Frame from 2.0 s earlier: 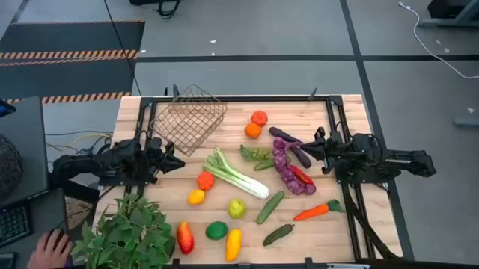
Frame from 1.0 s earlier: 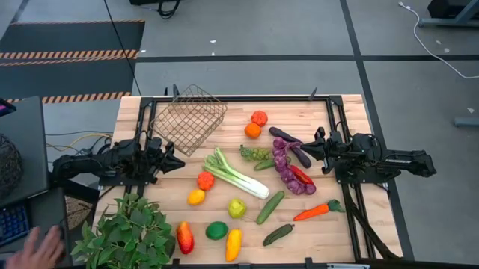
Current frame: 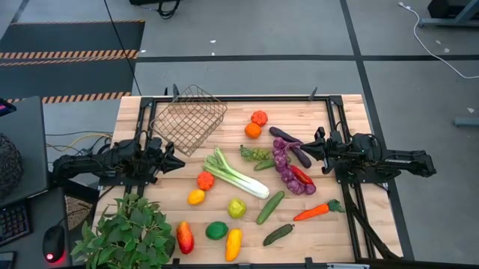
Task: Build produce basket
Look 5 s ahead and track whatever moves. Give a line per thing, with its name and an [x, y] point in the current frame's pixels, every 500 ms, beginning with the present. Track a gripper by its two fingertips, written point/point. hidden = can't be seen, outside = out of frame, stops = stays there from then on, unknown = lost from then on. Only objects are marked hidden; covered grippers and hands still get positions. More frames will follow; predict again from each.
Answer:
robot's left gripper: [186, 165]/[185, 166] [185, 162]/[184, 164] [177, 146]/[177, 148] [208, 138]/[208, 140] [232, 133]/[232, 133] [242, 130]/[242, 131] [235, 135]/[235, 137] [216, 145]/[219, 155] [208, 146]/[210, 155] [203, 143]/[206, 151] [203, 143]/[206, 152]
robot's right gripper: [300, 147]/[300, 146] [300, 147]/[299, 146] [300, 147]/[300, 146] [300, 147]/[300, 146] [302, 141]/[302, 140] [302, 130]/[302, 129] [267, 130]/[267, 129] [249, 132]/[249, 132] [242, 139]/[242, 138] [241, 172]/[246, 164] [248, 193]/[253, 182]

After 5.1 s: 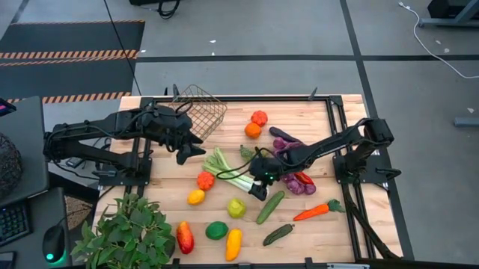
green onion bunch: [234, 175] [234, 175] [233, 173] [232, 172] [230, 151] [220, 117] [190, 87] [185, 91] [182, 105] [179, 114] [179, 114]
robot's left gripper: [203, 143]/[206, 153] [197, 144]/[202, 152] [196, 143]/[202, 150] [201, 139]/[206, 145] [200, 129]/[201, 134] [191, 120]/[191, 126] [187, 114]/[187, 120] stops
robot's right gripper: [249, 192]/[254, 181] [252, 192]/[255, 178] [253, 193]/[255, 182] [253, 188]/[255, 182] [255, 175]/[257, 169] [236, 143]/[239, 138] [206, 119]/[210, 114] [194, 116]/[198, 113] [191, 120]/[200, 115] [193, 124]/[201, 118] [239, 142]/[243, 130]

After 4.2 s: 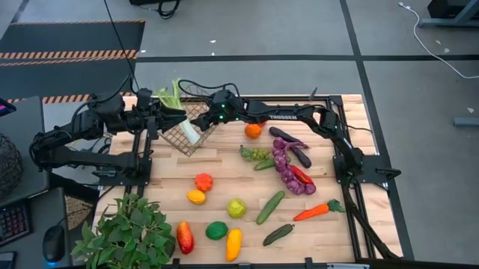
green grapes: [255, 154] [255, 154] [255, 154] [255, 154] [251, 155] [238, 146] [213, 120] [200, 106] [202, 119] stops
robot's left gripper: [187, 112]/[187, 117] [187, 114]/[188, 118] [188, 114]/[189, 119] [188, 114]/[190, 119] [193, 116]/[196, 119] [193, 117]/[196, 120] [194, 117]/[196, 120] [194, 115]/[196, 119] [190, 124]/[193, 128] [189, 142]/[193, 149] [197, 158]/[199, 165]
robot's right gripper: [191, 121]/[200, 116] [209, 127]/[216, 117] [245, 151]/[249, 138] [251, 160]/[253, 147] [250, 158]/[252, 149] [239, 150]/[239, 147] [218, 115]/[218, 114] [202, 104]/[204, 101] [206, 97]/[214, 90] [234, 113]/[240, 106] [253, 127]/[260, 117]

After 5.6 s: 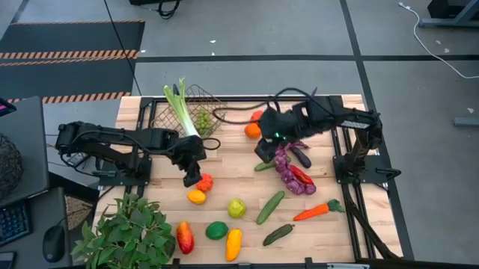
small orange pumpkin: [204, 182] [204, 182] [202, 182] [197, 182] [192, 182] [195, 164] [193, 148] [184, 140] [177, 134] stops
robot's left gripper: [200, 169]/[203, 179] [202, 173]/[205, 191] [202, 172]/[206, 190] [199, 174]/[203, 191] [195, 178]/[197, 188] [205, 163]/[208, 175] [191, 126]/[195, 138] [182, 116]/[188, 128] [184, 129]/[191, 145] [190, 175]/[186, 194] [194, 192]/[187, 211]
robot's right gripper: [259, 148]/[268, 137] [263, 170]/[273, 158] [265, 177]/[276, 165] [265, 177]/[276, 165] [264, 173]/[274, 160] [264, 172]/[274, 160] [264, 172]/[274, 159] [263, 170]/[274, 158] [262, 167]/[273, 154] [262, 166]/[271, 152] [264, 170]/[272, 156]

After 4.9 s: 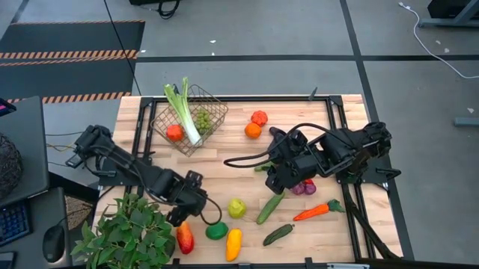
robot's left gripper: [198, 193]/[189, 211] [194, 191]/[188, 209] [198, 193]/[192, 209] [199, 190]/[197, 200] [206, 141]/[210, 151] [192, 106]/[200, 114] [192, 110]/[203, 122] [206, 146]/[213, 162] [214, 142]/[220, 159] [201, 132]/[205, 151] [198, 129]/[204, 146]
robot's right gripper: [263, 169]/[272, 154] [265, 176]/[274, 161] [265, 175]/[274, 161] [263, 170]/[273, 157] [262, 167]/[272, 154] [262, 166]/[272, 153] [261, 162]/[272, 149] [263, 171]/[273, 158] [268, 179]/[277, 166] [267, 175]/[272, 164] [269, 161]/[271, 148]

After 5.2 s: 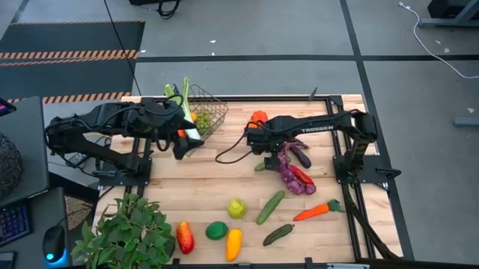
green cucumber: [272, 163] [275, 162] [275, 162] [275, 163] [272, 161] [256, 150] [218, 119] [216, 111] [213, 115] [209, 119] [209, 120]
red chili pepper: [300, 174] [305, 175] [305, 175] [309, 174] stops
robot's left gripper: [197, 127]/[205, 142] [197, 127]/[205, 140] [196, 128]/[206, 138] [198, 128]/[208, 138] [200, 128]/[210, 137] [200, 128]/[210, 137] [204, 123]/[212, 133] [205, 116]/[212, 127] [206, 116]/[212, 127] [201, 121]/[207, 133] [195, 111]/[201, 127]
robot's right gripper: [270, 161]/[271, 145] [277, 167]/[277, 150] [271, 171]/[271, 156] [274, 171]/[274, 157] [266, 167]/[267, 160] [250, 156]/[251, 150] [217, 116]/[219, 112] [210, 104]/[213, 102] [196, 102]/[199, 99] [203, 98]/[212, 92] [236, 120]/[245, 110]

